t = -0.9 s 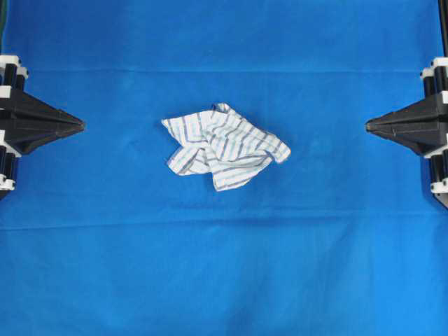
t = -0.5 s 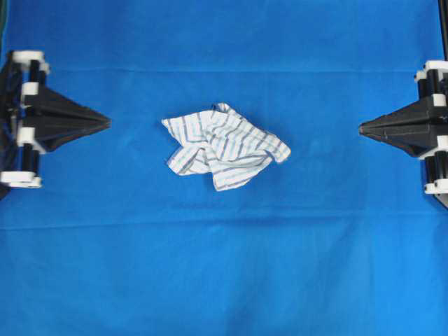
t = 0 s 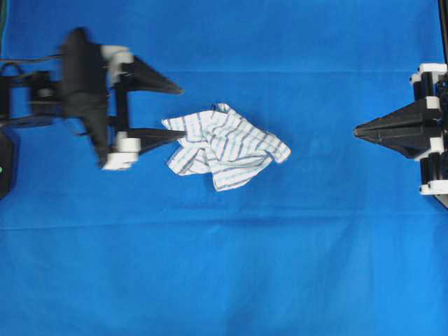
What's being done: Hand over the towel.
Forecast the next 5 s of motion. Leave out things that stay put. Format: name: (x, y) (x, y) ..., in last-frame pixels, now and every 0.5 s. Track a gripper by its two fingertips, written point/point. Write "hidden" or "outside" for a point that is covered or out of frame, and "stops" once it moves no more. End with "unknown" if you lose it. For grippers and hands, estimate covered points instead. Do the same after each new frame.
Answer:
white towel with blue stripes: (224, 146) (224, 146) (224, 146) (226, 138) (226, 106) (209, 114) (204, 115) (195, 113) (184, 112) (187, 110) (192, 109)
robot's left gripper: (185, 85)/(189, 137) (221, 104)/(228, 149) (228, 114)/(236, 156) (233, 125)/(234, 132) (206, 93)/(207, 101) (182, 92)/(183, 101) (184, 93)/(184, 102) (184, 93)/(185, 102) (184, 94)/(184, 104) (186, 99)/(187, 108) (186, 81)/(187, 126)
robot's right gripper: (352, 149)/(350, 133) (343, 153)/(341, 138) (338, 156)/(337, 140) (338, 156)/(337, 140) (339, 155)/(337, 140) (335, 155)/(333, 140) (309, 154)/(307, 133) (205, 174)/(205, 111) (167, 167)/(169, 108) (168, 146)/(169, 124) (170, 146)/(171, 124)

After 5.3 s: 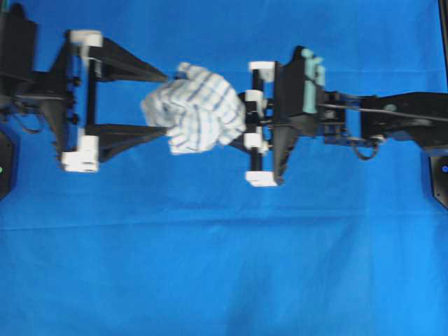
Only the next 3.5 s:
white towel with blue stripes: (195, 108) (240, 104) (255, 106) (223, 124) (217, 134) (214, 133) (215, 132) (217, 130)
robot's left gripper: (159, 66)/(160, 132) (108, 59)/(105, 128) (111, 61)/(109, 130) (112, 63)/(110, 131) (113, 65)/(111, 132) stops
robot's right gripper: (190, 148)/(191, 126) (257, 146)/(256, 124) (246, 137)/(248, 117) (232, 148)/(234, 133) (238, 153)/(240, 138) (233, 165)/(240, 123) (243, 137)/(249, 83) (284, 128)/(288, 67)

